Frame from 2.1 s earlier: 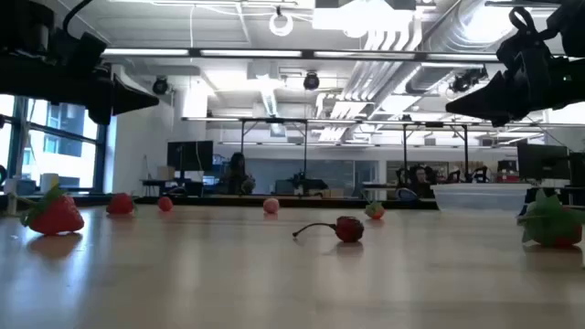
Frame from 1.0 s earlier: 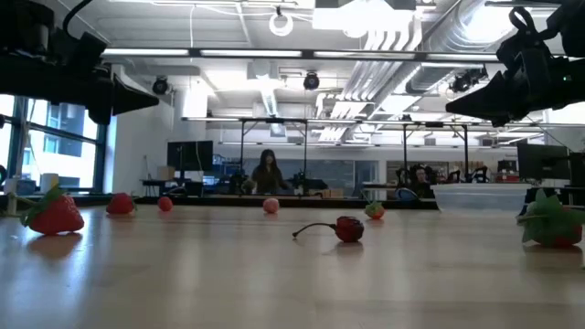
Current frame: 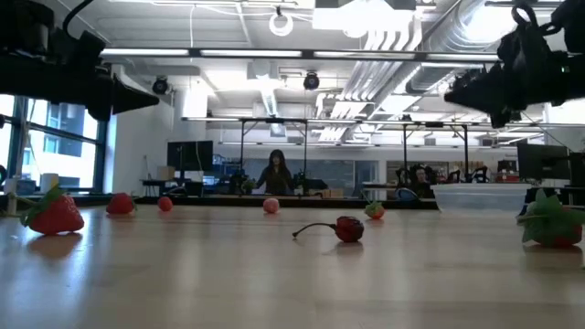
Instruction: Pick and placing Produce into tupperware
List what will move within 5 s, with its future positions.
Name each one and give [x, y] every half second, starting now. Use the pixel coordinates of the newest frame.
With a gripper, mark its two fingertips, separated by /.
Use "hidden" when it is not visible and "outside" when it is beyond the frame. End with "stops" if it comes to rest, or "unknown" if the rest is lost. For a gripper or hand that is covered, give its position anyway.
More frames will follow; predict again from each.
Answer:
clear plastic tupperware: [481, 199] [481, 199] [481, 199] [481, 199] [481, 199] [481, 199] [481, 199] [481, 199] [481, 199] [473, 199] [449, 199]
robot's left gripper: [159, 99]/[159, 100] [147, 26]/[147, 25] outside [201, 21]/[200, 20] [194, 21]/[194, 21] [180, 19]/[179, 18] [180, 19]/[180, 18] [180, 19]/[180, 19] [178, 27]/[177, 26] stops
robot's right gripper: [440, 106]/[440, 106] [462, 17]/[462, 17] outside [474, 10]/[474, 10] [467, 71]/[467, 71] [446, 135]/[446, 135] [440, 170]/[440, 170] [447, 185]/[447, 185] [456, 202]/[456, 202] [443, 211]/[443, 211] [419, 212]/[419, 212]

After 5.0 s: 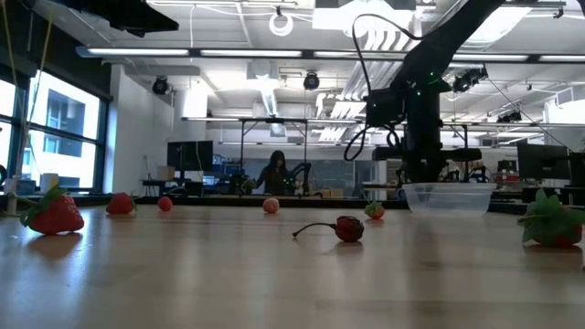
clear plastic tupperware: [449, 199] [418, 198] [385, 198] [378, 198] [378, 198] [370, 198] [349, 198] [329, 198] [310, 198] stops
robot's right gripper: [419, 212]/[419, 212] [382, 206]/[382, 206] [345, 189]/[345, 189] [335, 170]/[335, 170] [412, 172]/[412, 172] [418, 197]/[418, 197] [387, 204]/[387, 204] [366, 205]/[366, 205] [358, 205]/[358, 205] [335, 200]/[335, 200] [317, 194]/[317, 194]

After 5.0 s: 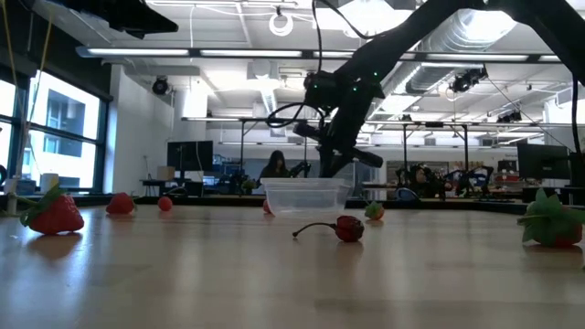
clear plastic tupperware: [306, 197] [298, 197] [293, 198] [287, 199] [282, 199] stops
robot's left gripper: [177, 29]/[177, 28] [177, 29]/[177, 28] [177, 29]/[177, 28] [177, 29]/[177, 28] [177, 29]/[177, 28] [177, 29]/[177, 28] [177, 29]/[177, 28] [177, 27]/[176, 26] outside [138, 7]/[135, 6] [144, 16]/[141, 16]
robot's right gripper: [317, 194]/[317, 194] [308, 194]/[308, 194] [297, 192]/[297, 192] [285, 185]/[285, 185] [285, 186]/[285, 186] [284, 184]/[284, 184] [270, 141]/[270, 141] [324, 48]/[324, 48] [407, 31]/[407, 31] [470, 40]/[470, 40] [520, 34]/[520, 35]

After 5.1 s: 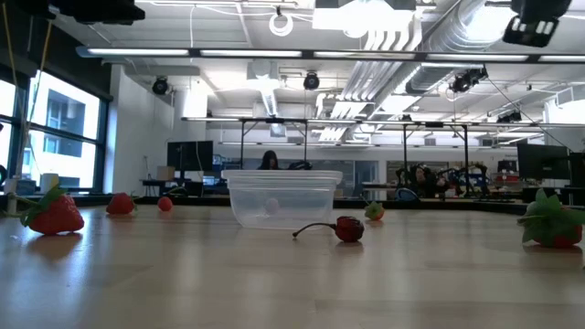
large leafy strawberry: [552, 221] [552, 221] [552, 221] [552, 221] [552, 221] [551, 221] [545, 221] [540, 221] [531, 213] [516, 188] [394, 55]
robot's right gripper: [528, 36]/[528, 36] outside outside/[550, 105] [579, 228]/[542, 225] outside/[556, 253] outside/[527, 246] outside/[524, 272] [563, 269]/[506, 262] [547, 269]/[509, 263] [537, 245]/[501, 242] [388, 69]/[372, 83]

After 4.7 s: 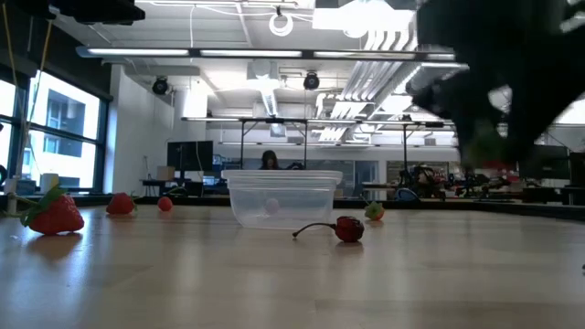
clear plastic tupperware: [282, 199] [282, 199] [282, 199] [282, 199] [281, 194] [292, 192] [309, 199] stops
large leafy strawberry: [489, 150] [340, 21] [305, 88] [284, 154] [282, 196] [279, 201] [281, 205] stops
robot's right gripper: [494, 181]/[463, 184] [303, 6]/[303, 24] [276, 55]/[281, 67] [280, 180]/[282, 186] [266, 222]/[272, 226] [267, 223]/[273, 226] [268, 226]/[275, 227] [273, 227]/[281, 226] [274, 227]/[282, 226] [278, 206]/[286, 207] [303, 143]/[308, 148]

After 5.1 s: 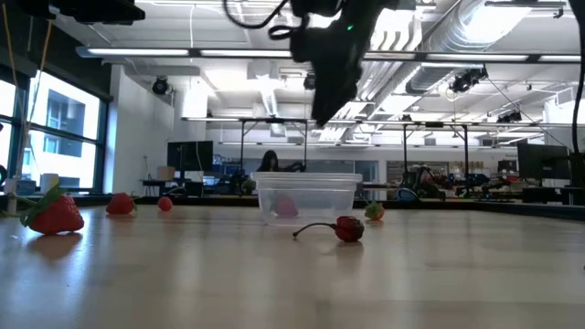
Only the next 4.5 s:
small orange-red strawberry: [375, 211] [375, 211] [375, 211] [375, 211] [375, 211] [372, 211] [369, 211] [366, 211] [364, 211] [361, 211]
robot's right gripper: [315, 130]/[318, 136] [368, 143]/[367, 150] [383, 180]/[383, 185] [392, 201]/[392, 206] [390, 228]/[385, 227] [385, 230]/[377, 227] [382, 228]/[372, 225] [363, 229]/[352, 224] [365, 233]/[354, 229] [362, 232]/[358, 231]

